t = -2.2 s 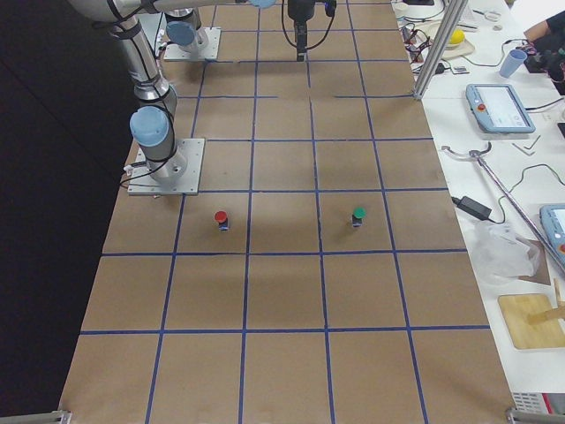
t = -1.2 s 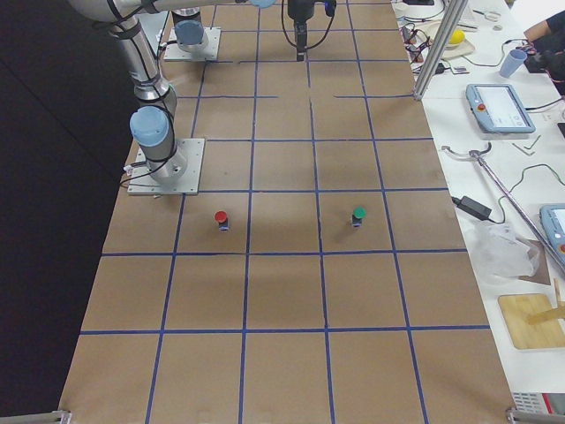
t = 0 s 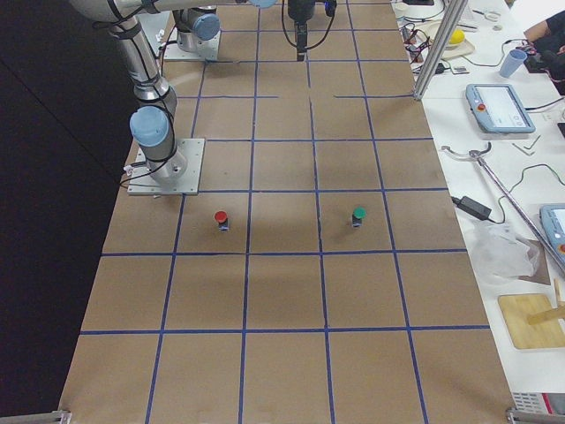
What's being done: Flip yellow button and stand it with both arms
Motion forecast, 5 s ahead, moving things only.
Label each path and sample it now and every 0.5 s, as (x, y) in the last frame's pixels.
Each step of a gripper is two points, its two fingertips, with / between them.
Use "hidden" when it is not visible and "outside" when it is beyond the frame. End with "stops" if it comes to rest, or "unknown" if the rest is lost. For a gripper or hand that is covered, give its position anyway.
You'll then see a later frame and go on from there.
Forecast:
robot's left gripper: outside outside/(289, 4) (297, 2)/(290, 7) (297, 4)/(293, 7) (300, 3)/(296, 6) (296, 5)/(293, 6) (293, 13)/(290, 11) (290, 13)/(289, 6) (289, 5)/outside (292, 3)/outside outside
robot's right gripper: (299, 43)/(301, 61) (299, 43)/(301, 60) (300, 44)/(301, 62) (300, 45)/(301, 63) (299, 46)/(300, 63) (299, 46)/(300, 64) (300, 46)/(300, 64) (310, 46)/(304, 69) (313, 19)/(299, 47) outside/(300, 21) outside/(282, 21)

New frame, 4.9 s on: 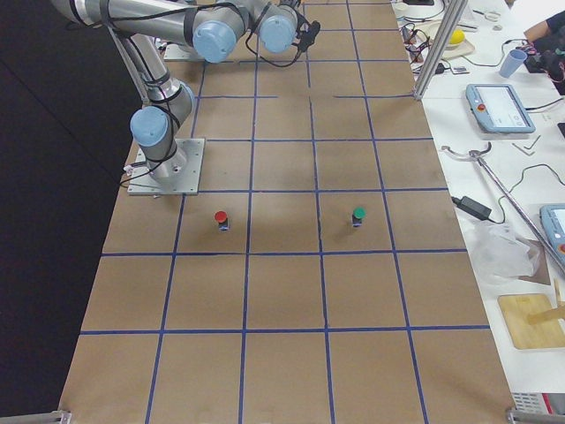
yellow push button: hidden hidden hidden hidden hidden hidden hidden hidden hidden (287, 186) (289, 199)
robot's left gripper: outside outside outside outside outside outside (276, 0)/outside outside outside outside outside
robot's right gripper: outside/(284, 21) outside/(284, 18) outside/(290, 11) outside/(286, 6) outside outside (296, 6)/(292, 16) (286, 64)/(281, 73) (276, 125)/(270, 132) (287, 178)/(280, 185) (291, 202)/(285, 208)

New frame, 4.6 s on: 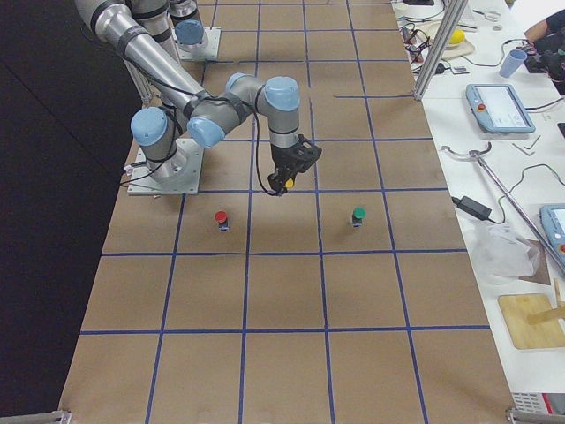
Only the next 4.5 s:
yellow push button: (287, 186) (289, 202) (291, 214) (292, 216) (292, 218) stops
robot's right gripper: (289, 185)/(283, 192) (291, 205)/(285, 212) (296, 214)/(291, 222) (297, 214)/(292, 222) (296, 216)/(291, 224) (297, 212)/(287, 228) (299, 194)/(285, 214) (306, 145)/(295, 168) (302, 84)/(299, 106) (287, 50)/(290, 70)

